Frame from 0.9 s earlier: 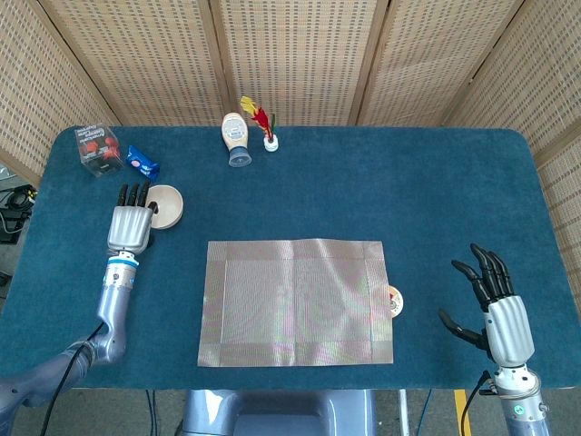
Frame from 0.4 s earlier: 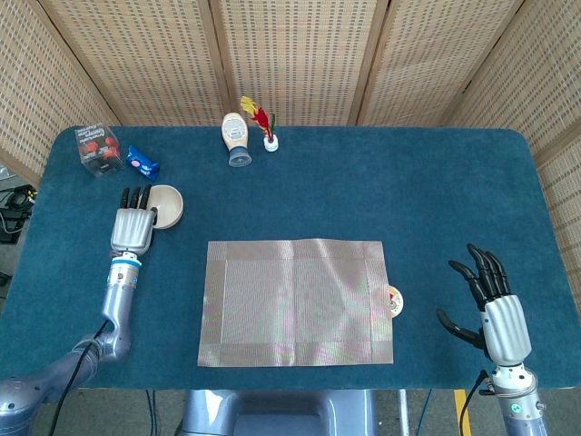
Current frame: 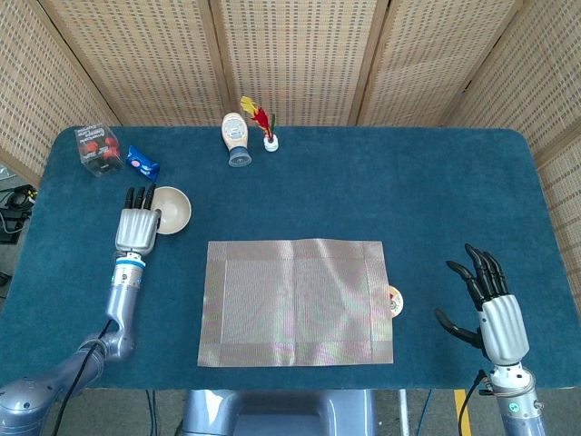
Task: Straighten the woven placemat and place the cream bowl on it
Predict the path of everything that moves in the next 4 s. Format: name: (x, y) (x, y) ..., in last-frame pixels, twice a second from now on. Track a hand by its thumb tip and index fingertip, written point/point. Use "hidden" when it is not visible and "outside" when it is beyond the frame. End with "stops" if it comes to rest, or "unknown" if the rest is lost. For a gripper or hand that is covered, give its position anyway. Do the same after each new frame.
cream bowl: (168, 210) (186, 212) (244, 257) (285, 290) (291, 297) (290, 303) (288, 299) stops
left robot hand: (159, 212)/(153, 184) (176, 214)/(173, 184) (234, 255)/(241, 223) (275, 289)/(287, 257) (282, 296)/(294, 266) (281, 302)/(294, 272) (265, 307)/(284, 278) (197, 309)/(219, 259) (108, 321)/(106, 263)
right robot hand: (436, 310)/(447, 263) (435, 313)/(447, 265) (439, 313)/(452, 264) (443, 313)/(457, 263) (446, 313)/(461, 263) (444, 314)/(458, 264) (442, 316)/(456, 267) (442, 316)/(455, 265) (446, 326)/(453, 263)

